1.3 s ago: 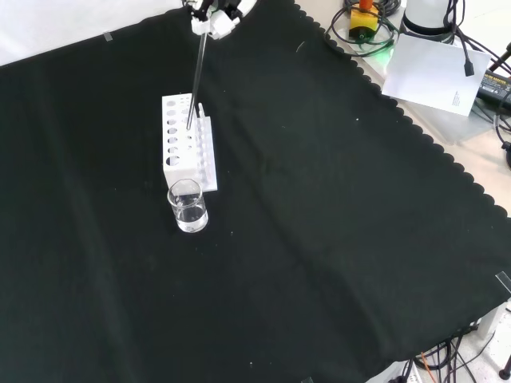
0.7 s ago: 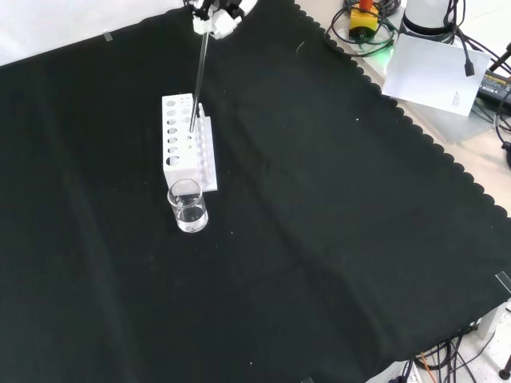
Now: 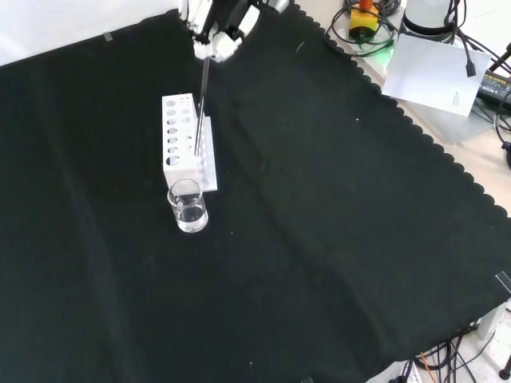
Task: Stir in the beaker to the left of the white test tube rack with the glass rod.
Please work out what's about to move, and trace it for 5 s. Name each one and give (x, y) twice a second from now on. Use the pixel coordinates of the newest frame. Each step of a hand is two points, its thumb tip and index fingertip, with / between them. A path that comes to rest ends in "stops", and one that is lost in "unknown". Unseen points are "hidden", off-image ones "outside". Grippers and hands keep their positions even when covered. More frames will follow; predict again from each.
glass stirring rod: (202, 103) (200, 130) (191, 138) (180, 143) (176, 148) (178, 158) (186, 165) (187, 164) (185, 162) (182, 159) (184, 165)
white five-fingered robot hand: (213, 53)/(203, 53) (209, 81)/(199, 82) (200, 89)/(190, 91) (188, 96)/(176, 97) (182, 102)/(171, 104) (184, 116)/(172, 118) (190, 125)/(179, 129) (192, 125)/(181, 129) (190, 122)/(179, 125) (188, 119)/(177, 122) (190, 124)/(179, 128)

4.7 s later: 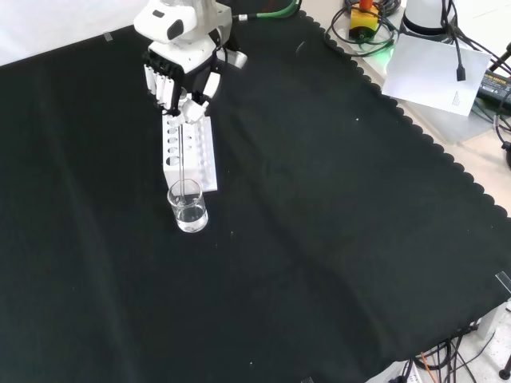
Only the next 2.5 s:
white five-fingered robot hand: (187, 117)/(176, 120) (189, 127)/(177, 130) (180, 125)/(168, 128) (191, 118)/(180, 122) (192, 127)/(181, 131) (186, 126)/(175, 130)

